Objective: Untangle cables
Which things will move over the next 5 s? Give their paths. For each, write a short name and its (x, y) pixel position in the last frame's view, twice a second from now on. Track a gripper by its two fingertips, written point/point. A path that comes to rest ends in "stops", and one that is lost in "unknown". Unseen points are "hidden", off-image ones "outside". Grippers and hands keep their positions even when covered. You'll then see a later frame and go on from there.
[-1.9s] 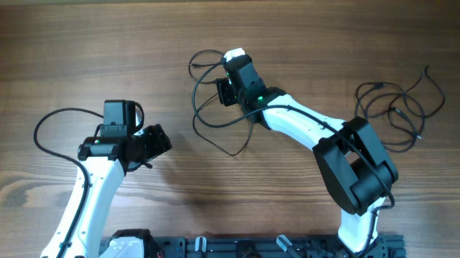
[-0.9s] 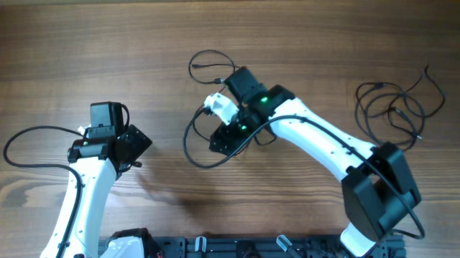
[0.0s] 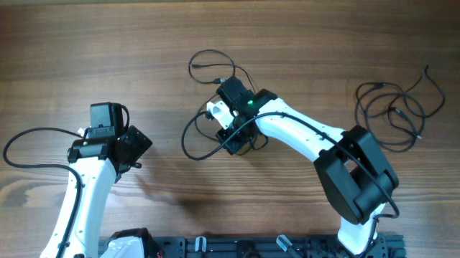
thin black cable: (228, 101) (327, 57) (413, 87) (415, 97) (412, 102) (419, 117) (420, 120) stops
robot's left gripper: (119, 167)/(141, 144) (120, 169)/(142, 145) (120, 169)/(142, 145) (119, 169)/(142, 145) (119, 169)/(143, 145) (123, 165)/(145, 141) (175, 124)/(208, 121) (142, 171)/(175, 156) (141, 169)/(172, 156) (139, 172)/(170, 160) (139, 173)/(170, 160)
robot's right gripper: (224, 145)/(224, 145) (391, 7)/(392, 7) (456, 32)/(456, 32) (439, 94)/(459, 109) (436, 117)/outside outside (334, 54)/(369, 60) (305, 110)/(340, 114) (328, 132)/(368, 133) (327, 131)/(366, 133) (337, 140)/(379, 141)

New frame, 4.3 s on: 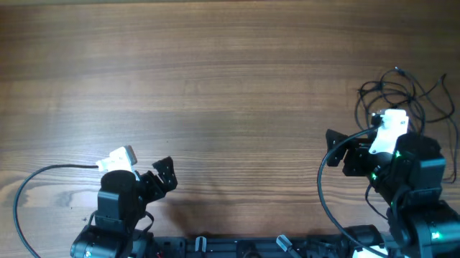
robot's left gripper: (139, 172)/(170, 159) (139, 173)/(170, 160) (139, 173)/(170, 160) (139, 173)/(170, 160) (139, 173)/(170, 160) (139, 173)/(170, 160) (139, 173)/(170, 160) (137, 175)/(168, 162) (118, 138)/(149, 131) (135, 134)/(173, 141) (141, 133)/(179, 144)
robot's right gripper: (328, 132)/(368, 134) (327, 134)/(367, 136) (344, 145)/(387, 141) (332, 130)/(373, 121) (323, 133)/(363, 128) stops

